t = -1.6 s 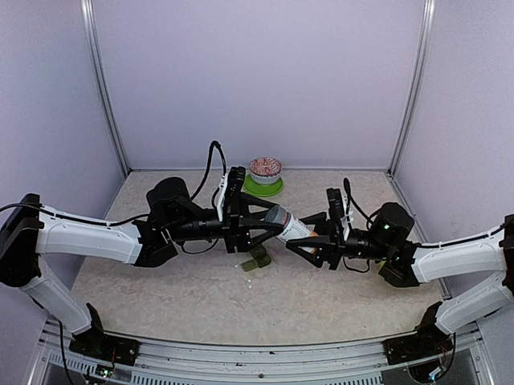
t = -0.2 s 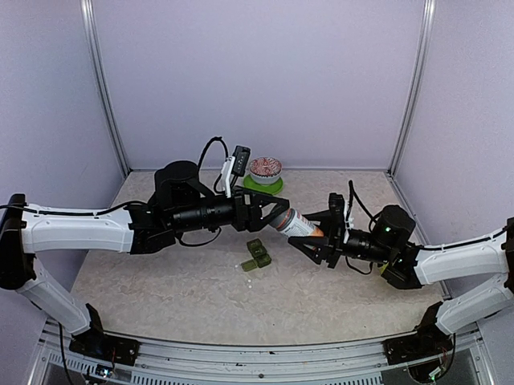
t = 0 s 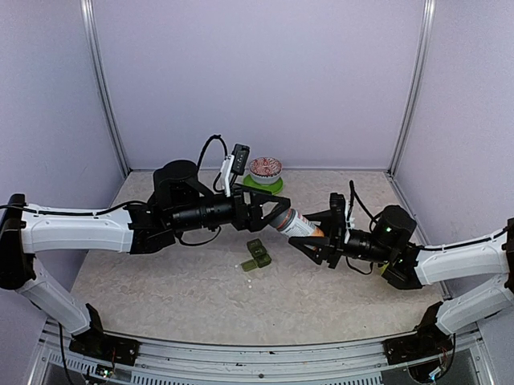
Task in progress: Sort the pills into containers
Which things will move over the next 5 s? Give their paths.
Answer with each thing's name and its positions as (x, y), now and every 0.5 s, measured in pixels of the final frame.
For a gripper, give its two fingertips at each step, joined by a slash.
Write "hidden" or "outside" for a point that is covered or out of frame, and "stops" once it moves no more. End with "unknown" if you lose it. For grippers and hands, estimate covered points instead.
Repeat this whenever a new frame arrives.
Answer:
white and orange pill bottle: (300, 228) (298, 233) (296, 239) (295, 242) (296, 240) (301, 228) (305, 225) (306, 227) (308, 230) (308, 232) (306, 234)
grey bottle cap: (279, 217) (278, 223) (277, 229) (277, 232) (278, 230) (273, 207) (256, 201) hidden hidden hidden hidden
robot's left gripper: (271, 195)/(289, 203) (271, 191)/(277, 223) (271, 204)/(266, 243) (282, 216)/(275, 254) (282, 218)/(281, 241) (277, 202)/(284, 213) (258, 186)/(268, 189) (223, 215)/(236, 218) (217, 236)/(231, 240) (220, 248)/(234, 254) (214, 258)/(227, 264)
robot's right gripper: (290, 238)/(295, 220) (291, 243)/(291, 226) (293, 253)/(290, 236) (292, 255)/(288, 237) (292, 255)/(288, 237) (293, 240)/(297, 221) (297, 237)/(302, 218) (298, 239)/(303, 221) (300, 243)/(305, 225) stops

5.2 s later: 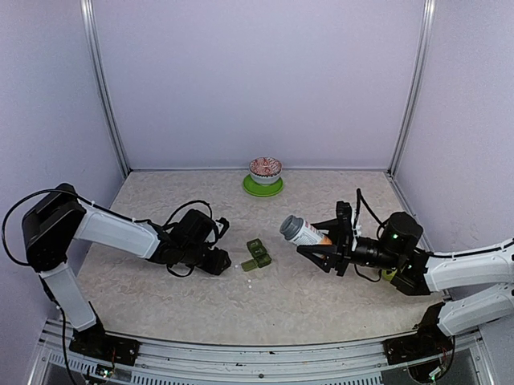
white and orange pill bottle: (306, 235) (305, 238) (304, 242) (305, 243) (305, 244) (304, 246) (304, 246) (304, 246) (304, 246) (301, 249) (294, 255)
robot's left gripper: (215, 257)/(229, 263) (212, 256)/(231, 265) (211, 237)/(237, 248) (244, 225)/(260, 242) (255, 229)/(264, 248) (259, 235)/(267, 253) (261, 235)/(269, 251) (260, 238)/(269, 254) stops
robot's right gripper: (299, 247)/(303, 230) (298, 250)/(302, 232) (296, 253)/(301, 237) (297, 255)/(302, 239) (297, 255)/(302, 239) (296, 258)/(301, 242) (296, 258)/(301, 242) (296, 257)/(301, 242) (295, 258)/(300, 243) (294, 259)/(300, 244) (286, 265)/(293, 253)

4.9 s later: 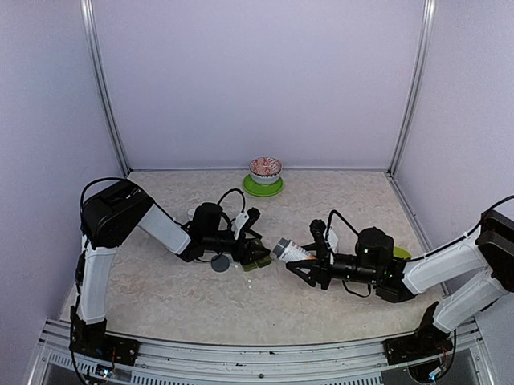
white and orange pill bottle: (295, 255) (288, 255) (283, 257) (280, 260) (279, 260) (277, 261) (276, 260) stops
robot's right gripper: (287, 265)/(295, 252) (279, 264)/(288, 253) (276, 266)/(285, 255) (274, 270)/(284, 260) (273, 270)/(283, 260) stops

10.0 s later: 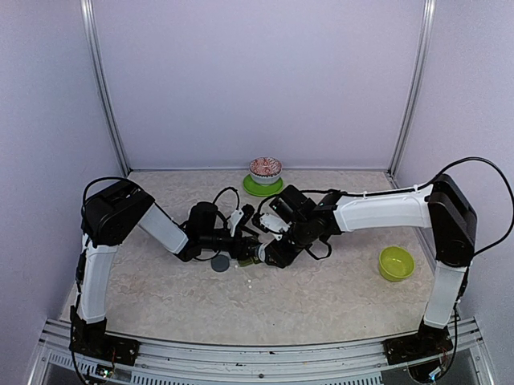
white and orange pill bottle: (269, 251) (268, 250) (268, 248) (267, 248) (267, 249) (268, 252) (272, 255) (276, 257) (289, 248) (309, 237) (322, 228)
robot's left gripper: (258, 237)/(265, 248) (257, 236)/(264, 247) (256, 235)/(263, 246) (256, 235)/(263, 245) (255, 234)/(262, 245) (255, 235)/(263, 245) (257, 236)/(264, 246) (258, 237)/(265, 248) (258, 236)/(265, 248) (254, 232)/(264, 246) (242, 219)/(258, 230)
robot's right gripper: (269, 261)/(280, 251) (267, 259)/(279, 250) (266, 258)/(278, 248) (266, 258)/(277, 248) (264, 259)/(275, 248) (265, 261)/(276, 250) (267, 264)/(278, 253) (269, 268)/(279, 257) (276, 259)/(286, 247) (298, 240)/(309, 227) (309, 238)/(319, 223)

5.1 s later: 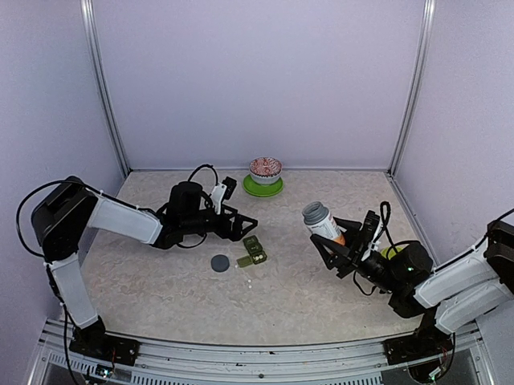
white and orange pill bottle: (324, 225) (331, 222) (331, 223) (328, 224) (324, 228) (320, 231) (316, 234) (313, 236) (312, 237) (312, 234) (311, 230)
grey bottle cap: (220, 263) (220, 263) hidden hidden hidden hidden (259, 221) (275, 217) (289, 218) (294, 218) (295, 214)
robot's left gripper: (237, 213)/(256, 224) (213, 235)/(238, 244) (209, 251)/(231, 260) (210, 258)/(228, 267) (214, 259)/(228, 266) (227, 228)/(240, 234) (252, 219)/(262, 225) (273, 210)/(280, 216) (288, 215)/(292, 221) (292, 217)/(298, 222) (291, 215)/(298, 215)
robot's right gripper: (313, 235)/(323, 219) (319, 232)/(330, 215) (319, 234)/(329, 217) (318, 234)/(329, 217) (315, 237)/(325, 220) (309, 244)/(319, 225) (305, 246)/(314, 226) (302, 249)/(310, 229) (301, 248)/(309, 228) (300, 244)/(309, 226) (299, 239)/(313, 221)

